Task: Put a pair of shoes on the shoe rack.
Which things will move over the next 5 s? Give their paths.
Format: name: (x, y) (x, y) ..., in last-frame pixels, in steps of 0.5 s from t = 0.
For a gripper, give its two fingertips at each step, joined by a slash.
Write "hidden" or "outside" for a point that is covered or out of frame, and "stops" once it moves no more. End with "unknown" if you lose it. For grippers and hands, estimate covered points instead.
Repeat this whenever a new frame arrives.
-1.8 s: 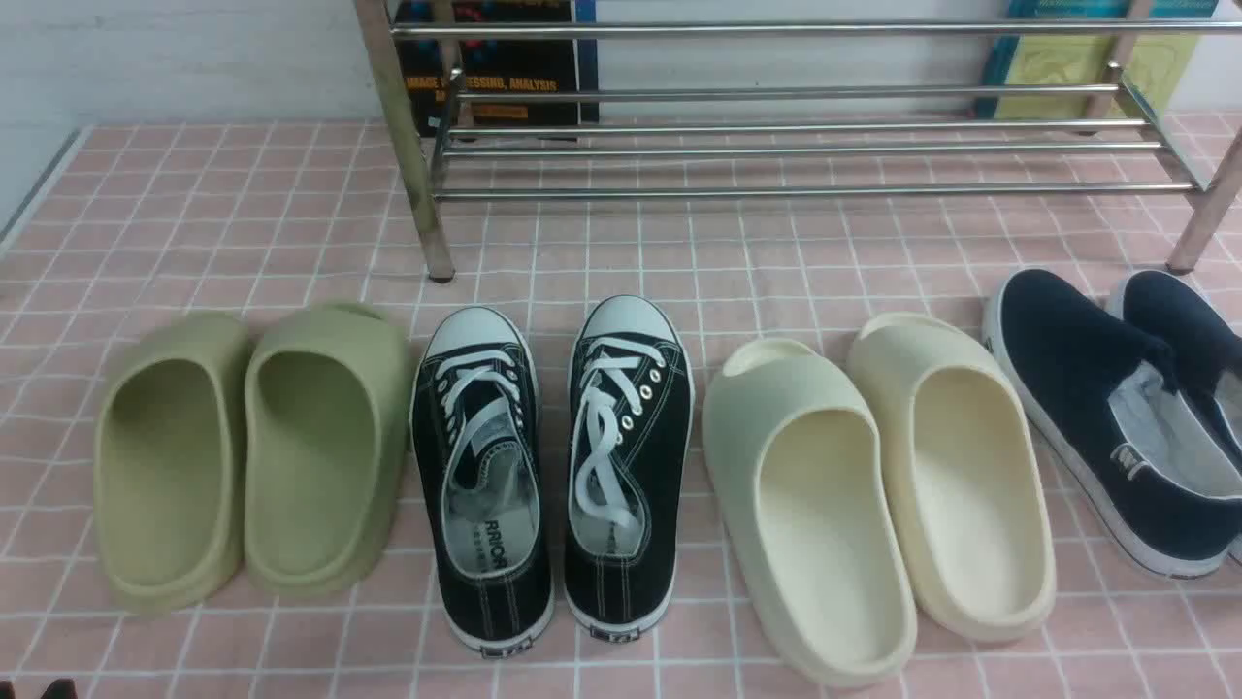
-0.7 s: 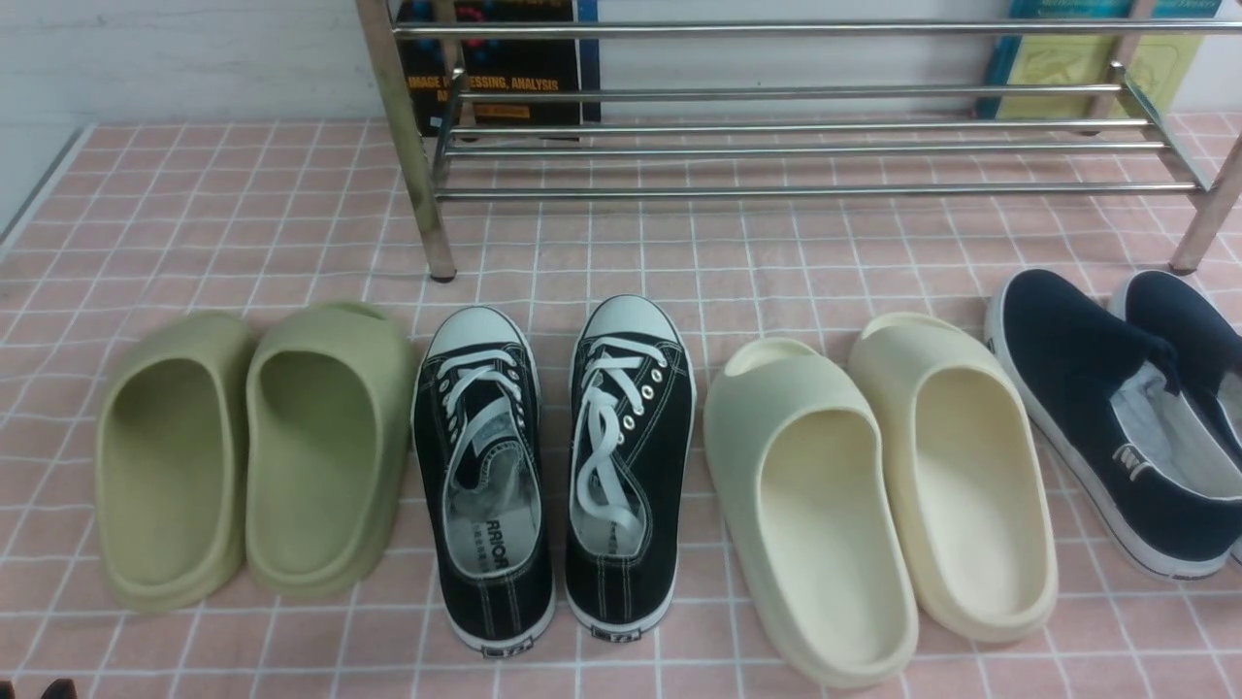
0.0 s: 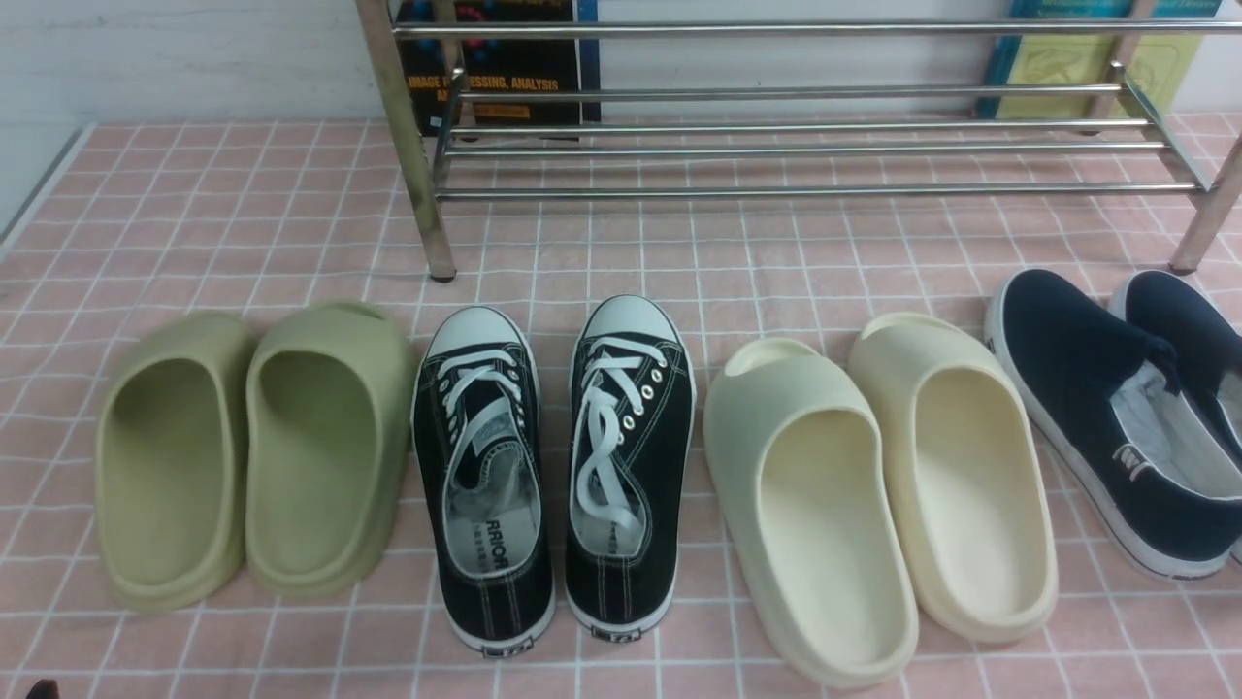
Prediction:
black lace-up canvas sneaker: (483, 480) (483, 480) (483, 480) (483, 480) (483, 480) (482, 472) (479, 415) (471, 267) (504, 190) (538, 145) (538, 147)
robot's left gripper: (1, 675)/(50, 683) (85, 648)/(88, 618) outside outside (298, 493)/(418, 496) (454, 541)/(509, 537) (472, 412)/(475, 412) (449, 216)/(452, 215) (506, 155)/(509, 154) (551, 127)/(554, 126) (534, 123)/(555, 118)

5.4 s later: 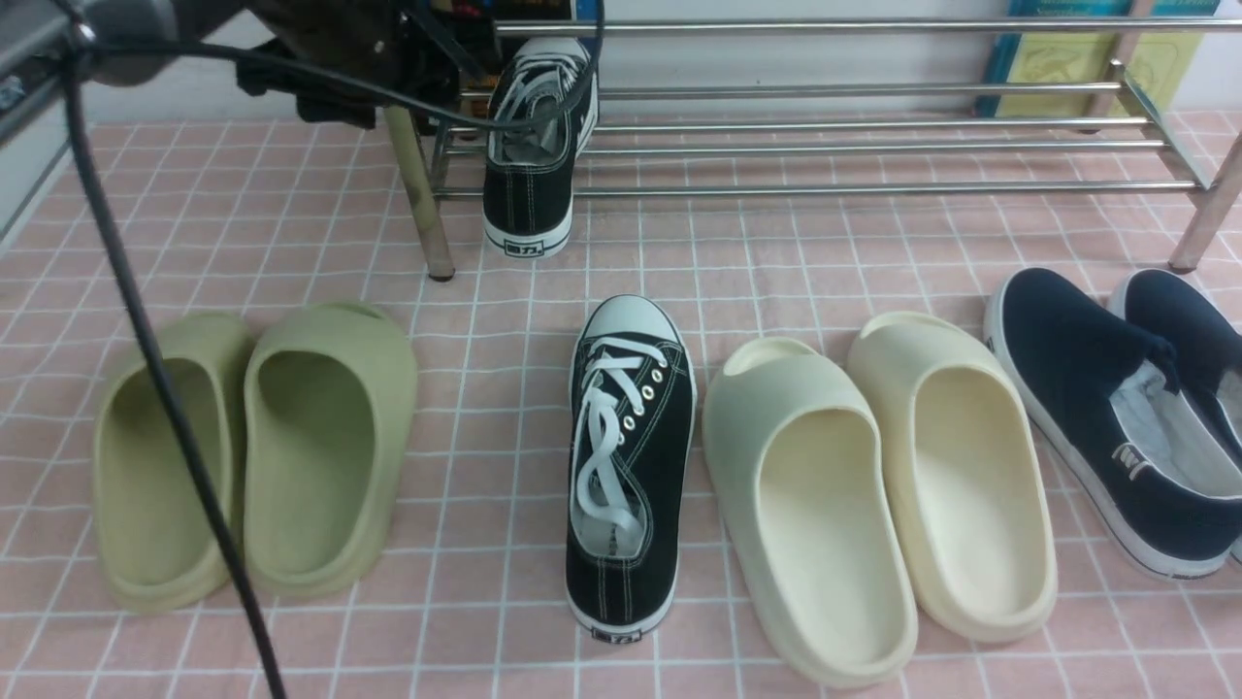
black lace-up canvas sneaker: (627, 468) (627, 468) (627, 468) (635, 410) (621, 239) (640, 163) (635, 153) (635, 159) (637, 154) (639, 139) (639, 142)
robot's left gripper: (433, 100)/(501, 89) (537, 396)/(615, 407) (589, 514)/(648, 520) (634, 400)/(637, 400) (621, 221)/(624, 220) (656, 139)/(660, 138) (642, 120)/(653, 116) (620, 89)/(668, 80) (657, 263)/(657, 264) (689, 213)/(690, 213) (605, 2)/(606, 2)

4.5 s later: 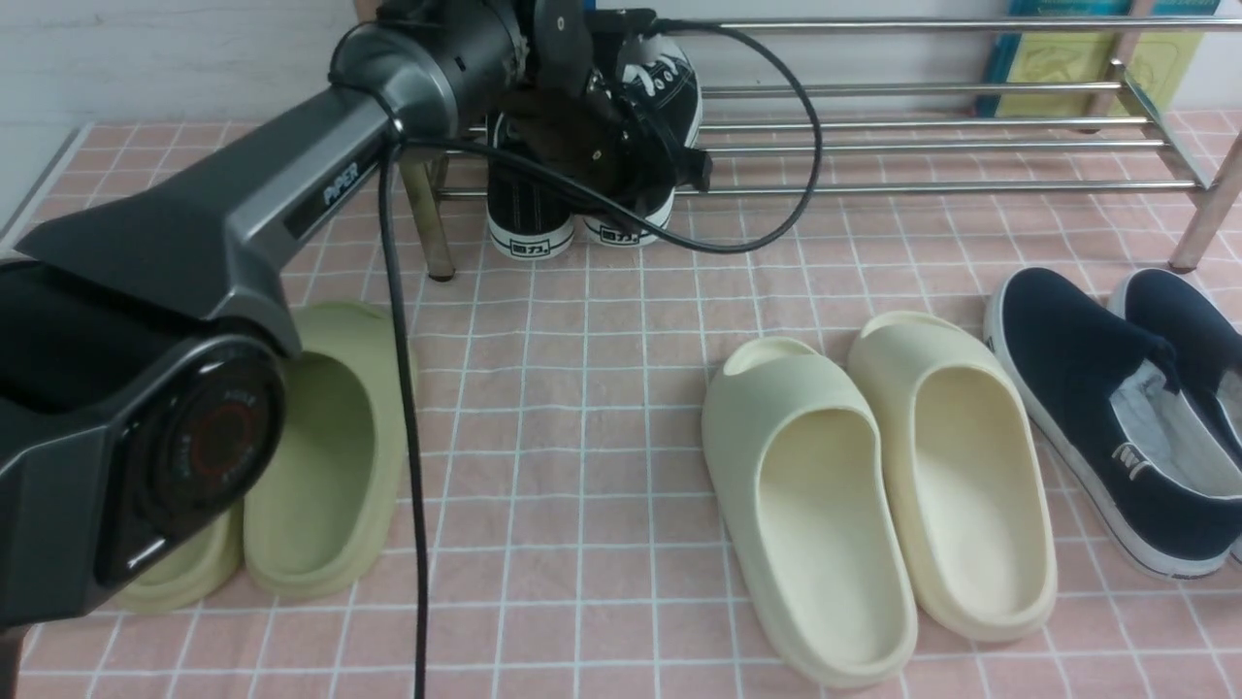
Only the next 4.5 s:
robot's left gripper: (688, 214)/(688, 214) outside (191, 53)/(191, 53) outside outside (22, 644)/(23, 644) (50, 682)/(51, 682) stops

